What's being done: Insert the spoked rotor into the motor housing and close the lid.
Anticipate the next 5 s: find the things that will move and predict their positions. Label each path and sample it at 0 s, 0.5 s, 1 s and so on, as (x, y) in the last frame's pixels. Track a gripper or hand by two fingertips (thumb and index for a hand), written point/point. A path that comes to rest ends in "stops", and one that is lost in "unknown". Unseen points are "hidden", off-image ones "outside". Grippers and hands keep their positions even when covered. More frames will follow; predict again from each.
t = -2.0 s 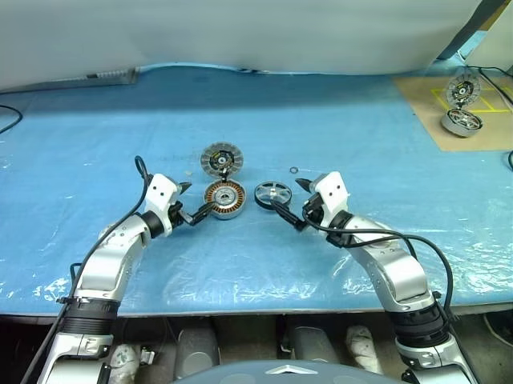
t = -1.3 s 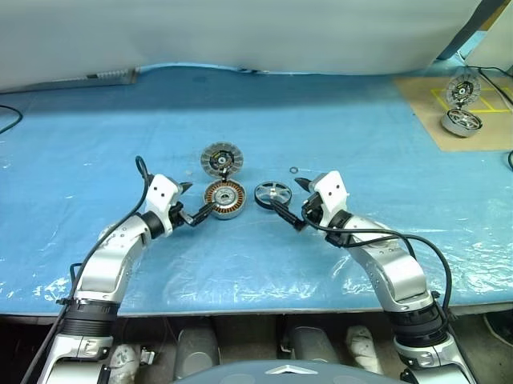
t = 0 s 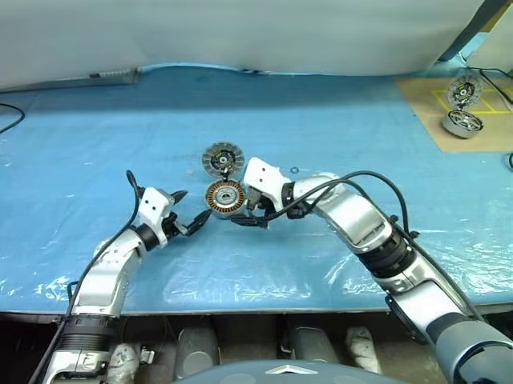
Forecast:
motor housing with copper coils: (224, 199) (224, 199) (224, 199) (228, 198) (238, 200) stops
round grey lid with circuit board: (222, 160) (222, 160) (222, 160) (227, 159) (239, 162) stops
small metal washer: (293, 170) (293, 170) (293, 170) (293, 170) (293, 170) (293, 170) hidden hidden hidden (276, 166) (271, 162)
left gripper: (188, 191)/(212, 210) (188, 197)/(213, 217) (185, 206)/(211, 226) (188, 204)/(212, 223) (189, 204)/(214, 223) (191, 204)/(216, 223) (193, 202)/(218, 221) (192, 205)/(216, 224) stops
right gripper: (224, 218)/(243, 186) (216, 219)/(232, 185) (220, 226)/(232, 190) (234, 219)/(235, 193) (243, 222)/(245, 195) (241, 223)/(244, 195) (228, 209)/(244, 172) (274, 173)/(291, 157) (280, 167)/(294, 156) stops
human hand: outside outside outside outside outside (510, 298)/(505, 288) (511, 300)/(506, 291) (395, 169)/(390, 163) (290, 147)/(284, 143) (302, 167)/(296, 163) (361, 169)/(357, 165)

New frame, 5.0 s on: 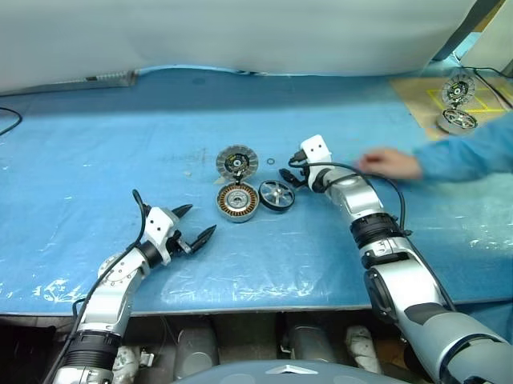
small metal washer: (271, 162) (271, 162) (271, 162) (271, 162) hidden hidden hidden (265, 186) (247, 194) (236, 197) (235, 200)
right gripper: (279, 170)/(294, 158) (261, 161)/(276, 150) (256, 167)/(270, 154) (263, 164)/(272, 156) (268, 165)/(271, 160) (271, 161)/(274, 156) (287, 143)/(289, 138) (269, 180)/(271, 176) (247, 196)/(250, 192) (236, 199)/(239, 195) (235, 202)/(237, 198)
human hand: (361, 169)/(357, 165) (421, 220)/(417, 214) (448, 248)/(440, 242) (449, 244)/(442, 244) (447, 242)/(442, 243) (446, 241)/(440, 241) (440, 236)/(433, 234) (500, 273)/(497, 268) outside outside outside

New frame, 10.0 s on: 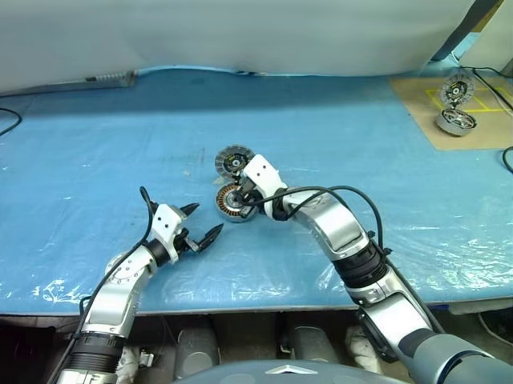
motor housing with copper coils: (237, 202) (237, 202) (237, 202) (237, 202) (237, 202) (237, 202) (236, 203) (232, 204) (227, 205) stops
right gripper: (233, 194)/(236, 191) (239, 196)/(241, 192) (239, 198)/(241, 194) (235, 200)/(237, 196) (235, 199)/(237, 195) (239, 196)/(242, 192) (244, 195)/(246, 191) (240, 200)/(242, 196) (232, 203)/(234, 199) (228, 200)/(230, 196) (220, 199)/(223, 195)

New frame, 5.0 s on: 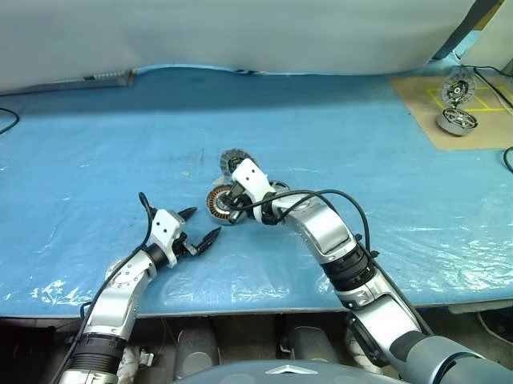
right gripper: (220, 199)/(223, 195) (226, 193)/(228, 189) (226, 198)/(228, 194) (225, 204)/(228, 200) (227, 203)/(229, 199) (224, 201)/(227, 197) (229, 205)/(232, 200) (245, 199)/(249, 194) (261, 194)/(267, 187) (267, 197)/(274, 187) (271, 199)/(277, 192)

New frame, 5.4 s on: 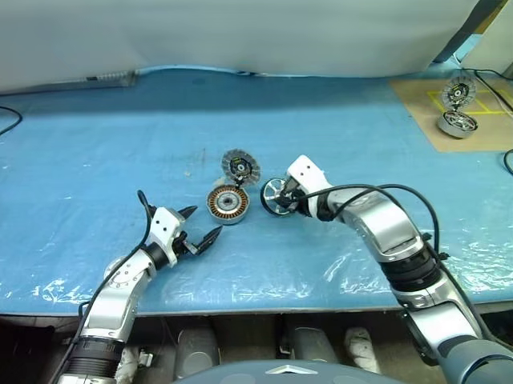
round grey lid with circuit board: (240, 166) (239, 166) (239, 166) (239, 166) (240, 166) (236, 167) (236, 168) (224, 191) (222, 198) stops
spoked rotor: (278, 197) (235, 202) (229, 196) (228, 198) (227, 201) (224, 201) (225, 201) (225, 201) hidden hidden hidden
right gripper: (275, 201)/(279, 196) (233, 207)/(237, 202) (227, 201)/(231, 196) (225, 200)/(230, 196) (228, 201)/(233, 197) (277, 178)/(281, 174) (243, 157)/(243, 153) (221, 190)/(222, 187) (213, 201)/(215, 198) (210, 202)/(212, 199) (207, 202)/(210, 200)

